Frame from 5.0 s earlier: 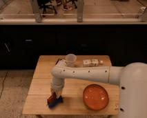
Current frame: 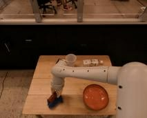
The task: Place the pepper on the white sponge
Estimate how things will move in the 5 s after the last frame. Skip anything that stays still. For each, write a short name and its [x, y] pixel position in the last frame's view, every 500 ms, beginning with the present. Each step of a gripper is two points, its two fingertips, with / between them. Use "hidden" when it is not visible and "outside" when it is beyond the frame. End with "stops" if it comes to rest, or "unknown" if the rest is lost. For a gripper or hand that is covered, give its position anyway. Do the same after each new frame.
dark red pepper: [52, 97] [52, 97] [52, 97] [53, 97] [53, 97] [52, 98] [51, 99] [51, 101] [51, 103] [52, 103] [53, 103]
robot's right gripper: [54, 94]/[53, 94] [54, 94]/[53, 94] [54, 94]/[53, 93] [54, 94]/[53, 93] [54, 94]/[53, 93] [54, 95]/[53, 94] [53, 96]/[51, 95] [52, 98]/[51, 97] [52, 100]/[51, 99] [53, 101]/[52, 100] [54, 101]/[53, 100]

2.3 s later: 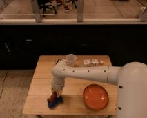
dark red pepper: [53, 97] [52, 99] [51, 100] [51, 102] [52, 103] [52, 103] [53, 103] [53, 102] [53, 101] stops
robot's right gripper: [54, 94]/[53, 93] [53, 95]/[52, 94] [52, 97]/[51, 96] [52, 99]/[50, 99] [53, 101]/[51, 100] [54, 101]/[52, 100] [54, 100]/[53, 99] [54, 100]/[53, 99] [55, 99]/[53, 98] [58, 100]/[50, 96] [61, 102]/[47, 94]

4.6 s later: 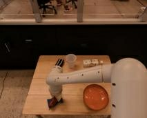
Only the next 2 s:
robot's right gripper: [59, 101]/[49, 95] [61, 102]/[47, 94] [61, 102]/[47, 94] [63, 100]/[49, 90] [66, 98]/[53, 85]

